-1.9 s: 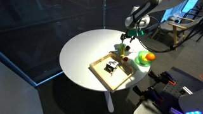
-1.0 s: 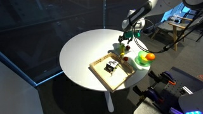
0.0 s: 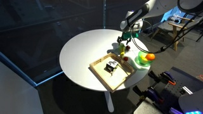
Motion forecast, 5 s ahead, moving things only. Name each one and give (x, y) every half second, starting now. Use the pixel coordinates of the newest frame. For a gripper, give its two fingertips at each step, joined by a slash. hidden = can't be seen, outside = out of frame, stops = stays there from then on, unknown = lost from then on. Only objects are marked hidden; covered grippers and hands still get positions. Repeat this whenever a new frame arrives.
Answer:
light green cube: (122, 47) (122, 47) (122, 47) (122, 45) (122, 43) (122, 42) (123, 43) (123, 45) (122, 46) (121, 49) (120, 52)
gripper: (127, 45)/(119, 45) (126, 45)/(119, 46) (124, 46)/(120, 46) (124, 45)/(120, 45) (124, 42)/(120, 42) (124, 40)/(120, 40) (126, 42)/(122, 42) (126, 43)/(122, 43) (125, 45)/(121, 45) (124, 47)/(120, 48) (122, 50)/(118, 51)

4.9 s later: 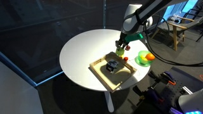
light green cube: (120, 51) (120, 54) (120, 55) (120, 55) (120, 56) (119, 57) (117, 58) (115, 58) (114, 60) stops
gripper: (123, 49)/(118, 50) (122, 52)/(118, 53) (123, 53)/(119, 54) (123, 53)/(119, 54) (123, 53)/(119, 55) (121, 54)/(117, 56) (119, 55)/(116, 57) (117, 55)/(114, 58) (117, 57)/(113, 59) (118, 56)/(112, 60) (118, 56)/(111, 60)

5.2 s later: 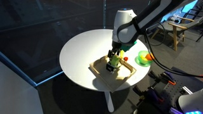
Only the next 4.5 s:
gripper: (118, 55)/(111, 60) (118, 55)/(111, 60) (118, 53)/(111, 58) (121, 52)/(113, 57) (125, 52)/(117, 58) (128, 51)/(119, 57) (130, 48)/(121, 53) (134, 46)/(125, 51) (136, 45)/(127, 51) (136, 45)/(127, 51)

